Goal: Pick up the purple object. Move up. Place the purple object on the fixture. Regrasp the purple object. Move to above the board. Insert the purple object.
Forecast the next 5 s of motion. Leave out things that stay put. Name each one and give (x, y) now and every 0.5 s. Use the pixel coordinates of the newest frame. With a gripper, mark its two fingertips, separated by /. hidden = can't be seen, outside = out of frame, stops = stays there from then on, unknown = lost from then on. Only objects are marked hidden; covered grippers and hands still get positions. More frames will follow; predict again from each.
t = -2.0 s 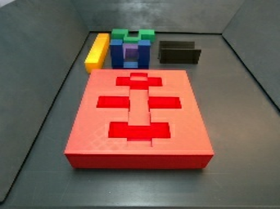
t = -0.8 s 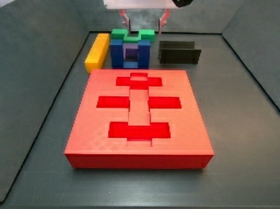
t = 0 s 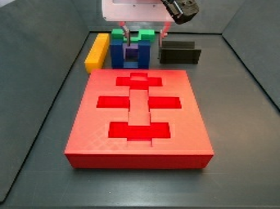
purple U-shaped block: (130, 53) (130, 53) (130, 53) (130, 53) (130, 53) (130, 53) (130, 53) (130, 53) (128, 52) (128, 47) (130, 34)
gripper: (159, 45)/(130, 44) (158, 46)/(129, 45) (157, 49)/(129, 49) (156, 53)/(129, 53) (155, 57)/(128, 56) (155, 59)/(128, 59) (147, 60)/(135, 60) (149, 59)/(137, 59) (145, 59)/(134, 59) (144, 56)/(132, 56) (145, 43)/(132, 43)

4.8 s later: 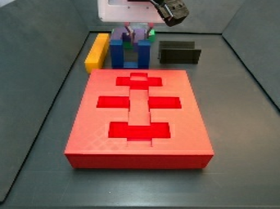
purple U-shaped block: (128, 38) (133, 27) (148, 9) (162, 6) (174, 11) (183, 17) (185, 24) (187, 33) (187, 39) (186, 42) (185, 44)
gripper: (145, 45)/(132, 44) (150, 33)/(137, 33) (170, 8)/(155, 7) (184, 4)/(169, 5) (195, 1)/(180, 4) (205, 4)/(190, 7) (207, 16)/(193, 18) (210, 24)/(196, 26) (207, 30)/(194, 32) (210, 34)/(187, 36) (219, 21)/(190, 24)

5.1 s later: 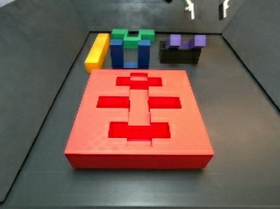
gripper: (221, 18)/(192, 20) (231, 20)/(200, 20) (238, 27)/(204, 27) (242, 33)/(207, 35) (237, 25)/(205, 29) (233, 21)/(202, 26) (224, 27)/(194, 32) (218, 29)/(189, 33) (214, 36)/(186, 40) (212, 42)/(185, 45) (211, 41)/(184, 44)

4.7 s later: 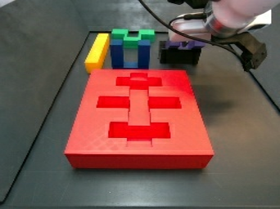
purple U-shaped block: (185, 45) (184, 44) (182, 43) (182, 41) (183, 39) hidden hidden hidden hidden hidden (118, 4)
gripper: (212, 42)/(184, 44) (205, 41)/(188, 43) (202, 40)/(190, 41) (202, 39)/(189, 40) (203, 36)/(190, 37) outside outside outside outside outside outside

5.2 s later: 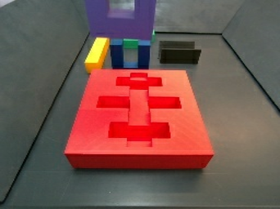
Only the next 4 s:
purple U-shaped block: (121, 10) (132, 38) (138, 73) (141, 103) (147, 109) (146, 108) (145, 111) (143, 116) (142, 120)
gripper: outside (170, 21)/(144, 21) (178, 58)/(150, 58) (180, 90)/(153, 90) (185, 98)/(158, 99) (185, 95)/(159, 95) (180, 95)/(154, 95) (179, 101)/(153, 101) (177, 112)/(153, 112)

